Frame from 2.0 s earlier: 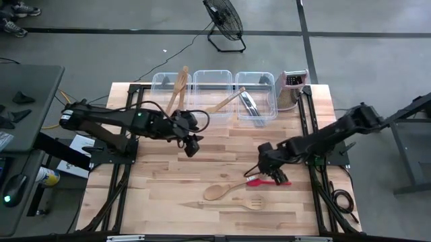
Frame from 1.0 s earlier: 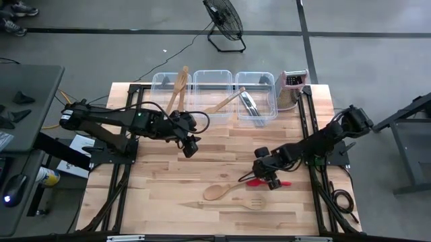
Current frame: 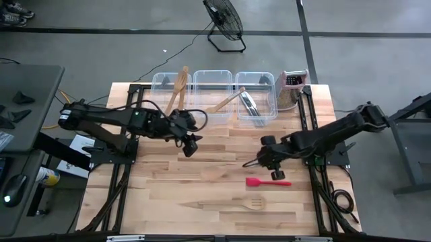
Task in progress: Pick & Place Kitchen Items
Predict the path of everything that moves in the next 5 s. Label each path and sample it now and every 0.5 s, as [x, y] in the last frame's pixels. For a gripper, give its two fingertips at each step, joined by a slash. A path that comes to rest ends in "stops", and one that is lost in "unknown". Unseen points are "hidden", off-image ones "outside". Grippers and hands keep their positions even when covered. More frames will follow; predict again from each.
wooden spoon: [228, 170] [223, 139] [222, 112] [222, 106] [221, 101] [217, 102] [215, 104] [214, 106] [212, 108] [211, 106] [188, 98]
robot's left gripper: [198, 129]/[202, 137] [188, 115]/[192, 123] [193, 109]/[196, 117] [198, 112]/[202, 119] [204, 110]/[208, 117] [219, 106]/[223, 115] [222, 107]/[226, 115] [223, 107]/[226, 112] [224, 109]/[225, 112] [220, 105]/[222, 108] [194, 88]/[197, 90]
robot's right gripper: [262, 166]/[261, 162] [259, 148]/[259, 143] [250, 126]/[251, 121] [249, 123]/[250, 118] [243, 121]/[244, 117] [238, 127]/[237, 122] [233, 130]/[233, 125] [232, 132]/[232, 127] [232, 133]/[232, 127] [238, 134]/[237, 123] [250, 130]/[251, 119]

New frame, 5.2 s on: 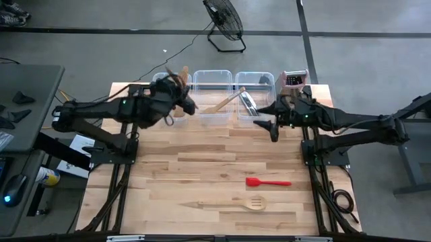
wooden spoon: [178, 94] [169, 77] [167, 82] [170, 86] [172, 90] [175, 93] stops
robot's left gripper: [186, 83]/[189, 85] [172, 76]/[174, 77] [167, 81]/[170, 82] [171, 84]/[177, 87] [168, 81]/[175, 83] [176, 90]/[182, 92] [185, 109]/[190, 112] [187, 116]/[191, 120] [185, 117]/[189, 121] stops
robot's right gripper: [253, 122]/[256, 112] [258, 103]/[263, 95] [260, 100]/[265, 93] [261, 101]/[267, 94] [262, 101]/[267, 94] [264, 109]/[267, 100] [271, 117]/[272, 108] [275, 133]/[275, 124] [282, 155]/[281, 145] [283, 173]/[283, 163] [287, 186]/[288, 175]

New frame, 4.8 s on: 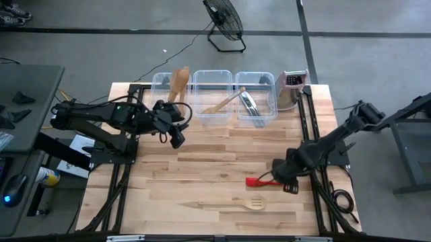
robot's left gripper: [185, 119]/[188, 124] [185, 120]/[188, 125] [183, 120]/[187, 126] [183, 120]/[187, 126] [183, 120]/[187, 126] [183, 120]/[187, 126] [184, 121]/[187, 126] [185, 123]/[188, 129] [202, 130]/[204, 136] [223, 146]/[225, 151] [230, 153]/[231, 159]
robot's right gripper: [288, 181]/[289, 171] [287, 189]/[288, 179] [286, 189]/[287, 178] [284, 188]/[283, 178] [284, 184]/[284, 181] [285, 185]/[285, 183] [282, 183]/[282, 183] [279, 183]/[279, 182] [284, 182]/[284, 181] [285, 184]/[285, 184] [282, 181]/[282, 181]

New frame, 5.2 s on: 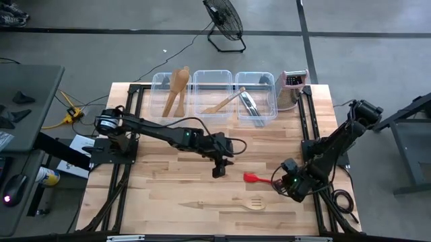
robot's left gripper: [233, 157]/[234, 163] [235, 157]/[236, 163] [234, 158]/[235, 163] [232, 158]/[233, 163] [231, 158]/[232, 163] [231, 158]/[231, 163] [239, 164]/[240, 169] [236, 166]/[241, 171] [240, 170]/[245, 175] [242, 175]/[247, 179] [248, 176]/[254, 181]

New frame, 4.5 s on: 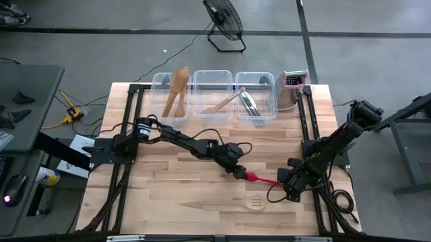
red silicone spatula: [265, 180] [265, 180] [265, 180] [265, 180] [265, 180] [265, 180] [264, 180] [262, 175] [246, 145] [227, 109] [220, 95]
robot's left gripper: [242, 175]/[247, 179] [248, 176]/[254, 181] [242, 179]/[248, 184] [245, 176]/[248, 179] [247, 177]/[247, 177] [248, 177]/[248, 177] [248, 177]/[248, 177] [249, 174]/[249, 174] [230, 154]/[230, 154] [208, 117]/[208, 117] [210, 103]/[210, 103]
robot's right gripper: [287, 185]/[287, 185] [287, 185]/[287, 185] [287, 185]/[287, 185] [287, 185]/[287, 185] [287, 185]/[287, 185] [288, 189]/[288, 187] [291, 192]/[291, 187] [290, 189]/[290, 184] [290, 189]/[290, 184] [282, 178]/[282, 172] [271, 155]/[273, 150]

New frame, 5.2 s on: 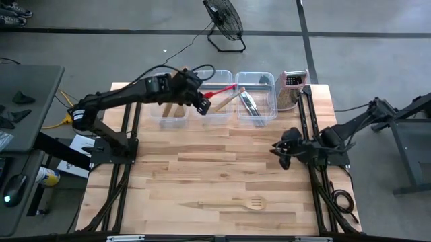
red silicone spatula: [219, 91] [214, 90] [212, 94] [211, 101] [209, 105] stops
robot's left gripper: [206, 98]/[206, 98] [199, 93]/[199, 93] [204, 96]/[204, 96] [202, 95]/[206, 98] [202, 95]/[205, 99] [206, 117]/[207, 122] [208, 142]/[208, 148] [209, 170]/[209, 181] [205, 187]/[205, 199] [205, 192]/[205, 204] [207, 196]/[206, 207]
robot's right gripper: [270, 151]/[272, 146] [269, 145]/[271, 141] [268, 142]/[271, 138] [268, 142]/[271, 138] [268, 143]/[271, 139] [269, 147]/[271, 143] [271, 156]/[272, 151] [276, 165]/[276, 160] [280, 170]/[280, 165] stops

